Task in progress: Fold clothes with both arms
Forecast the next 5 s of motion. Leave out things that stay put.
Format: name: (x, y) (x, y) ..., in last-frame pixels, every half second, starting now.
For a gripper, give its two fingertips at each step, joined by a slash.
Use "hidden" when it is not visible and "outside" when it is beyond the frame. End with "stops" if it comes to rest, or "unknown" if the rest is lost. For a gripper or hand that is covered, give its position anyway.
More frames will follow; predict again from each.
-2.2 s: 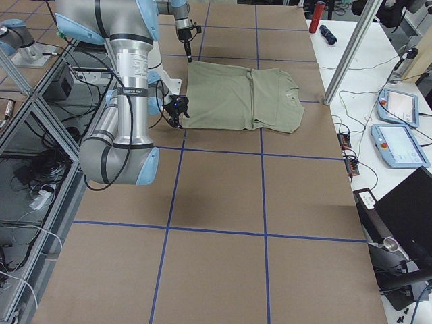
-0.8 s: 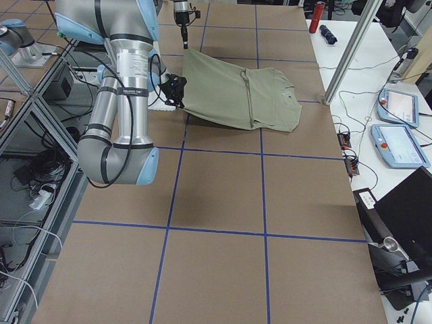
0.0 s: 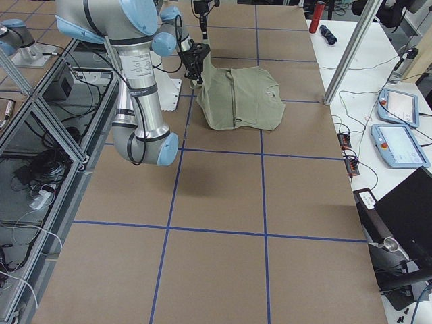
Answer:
olive green shirt: (240, 96) (244, 97) (247, 98) (250, 98) stops
robot's left gripper: (207, 40)/(207, 40) (236, 44)/(236, 44) (255, 44)/(255, 44) (263, 58)/(263, 58) (265, 62)/(265, 62) (265, 62)/(265, 62) (262, 56)/(261, 61) (240, 58)/(238, 63) (228, 66)/(227, 70) (225, 69)/(225, 72) (225, 70)/(225, 70)
robot's right gripper: (202, 84)/(202, 84) (236, 92)/(236, 92) (256, 97)/(255, 98) (267, 108)/(267, 109) (274, 111)/(274, 112) (276, 116)/(276, 117) (276, 111)/(274, 120) (272, 106)/(270, 118) stops

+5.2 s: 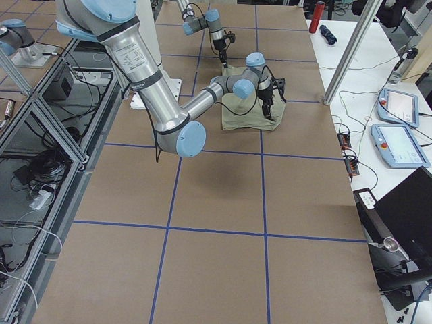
olive green shirt: (252, 99) (263, 90) (274, 81) (283, 74) stops
robot's left gripper: (227, 68)/(227, 69) (247, 55)/(247, 55) (278, 51)/(278, 51) (298, 44)/(298, 44) (293, 39)/(290, 46) (286, 36)/(283, 44) (285, 38)/(282, 45) stops
robot's right gripper: (272, 106)/(270, 118) (272, 105)/(270, 117) (270, 101)/(269, 114) (269, 100)/(268, 112) (268, 91)/(266, 102) (271, 84)/(268, 93) (269, 89)/(266, 97) (265, 93)/(262, 99) (263, 95)/(260, 100) (262, 96)/(260, 98) (260, 93)/(260, 93)

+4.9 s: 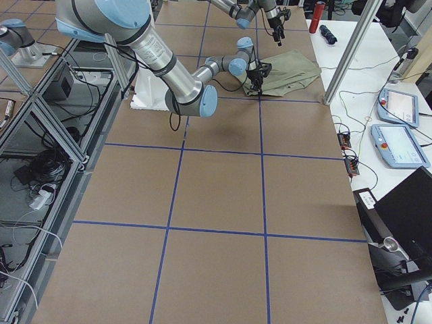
olive green shirt: (281, 75) (272, 79) (258, 86) (246, 93) (244, 94) stops
robot's right gripper: (260, 94)/(260, 94) (247, 94)/(247, 94) (218, 98)/(218, 99) (206, 99)/(205, 99) (212, 94)/(209, 100) (223, 89)/(222, 98) (219, 95)/(219, 99) (215, 97)/(216, 101) stops

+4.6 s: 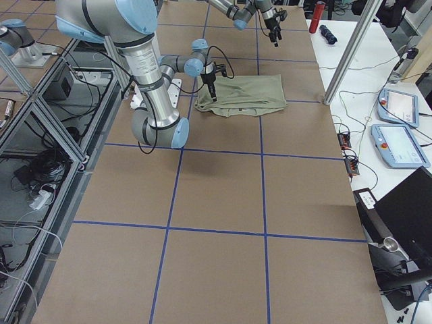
robot's left gripper: (280, 41)/(276, 48) (280, 41)/(276, 48) (280, 41)/(276, 48) (280, 41)/(276, 48) (279, 42)/(276, 48) (279, 43)/(276, 49) (273, 47)/(271, 52) (242, 54)/(241, 57) (215, 66)/(216, 69) (202, 74)/(204, 77) (198, 77)/(200, 79)
robot's right gripper: (215, 99)/(215, 102) (214, 100)/(215, 102) (213, 101)/(213, 101) (216, 102)/(216, 102) (214, 111)/(214, 111) (210, 108)/(210, 111) (215, 90)/(213, 101) stops

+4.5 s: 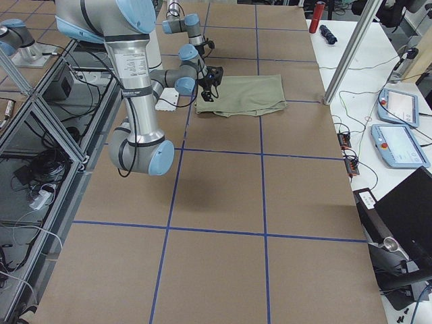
robot's right gripper: (216, 87)/(212, 101) (217, 87)/(213, 101) (217, 88)/(213, 102) (217, 87)/(213, 101) (217, 88)/(213, 102) (216, 92)/(209, 104) (211, 98)/(203, 109) (207, 100)/(200, 111) (209, 102)/(202, 112) (208, 104)/(205, 108) (211, 97)/(210, 98)

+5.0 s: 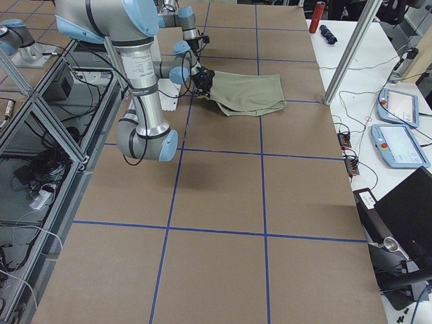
olive green shirt: (244, 92) (241, 93) (238, 94) (235, 95) (237, 96) stops
robot's left gripper: (198, 74)/(198, 74) (194, 58)/(194, 58) (198, 50)/(198, 50) (221, 62)/(221, 62) (239, 68)/(239, 68) (247, 70)/(247, 71) (248, 71)/(248, 73) (253, 61)/(252, 68) stops
robot's right gripper: (211, 96)/(210, 97) (203, 83)/(202, 84) (205, 78)/(204, 79) (229, 83)/(228, 84) (244, 90)/(244, 91) (251, 96)/(250, 97) (256, 97)/(252, 102) (255, 92)/(249, 103) (239, 91)/(234, 101) (240, 94)/(236, 104) (257, 100)/(252, 109)

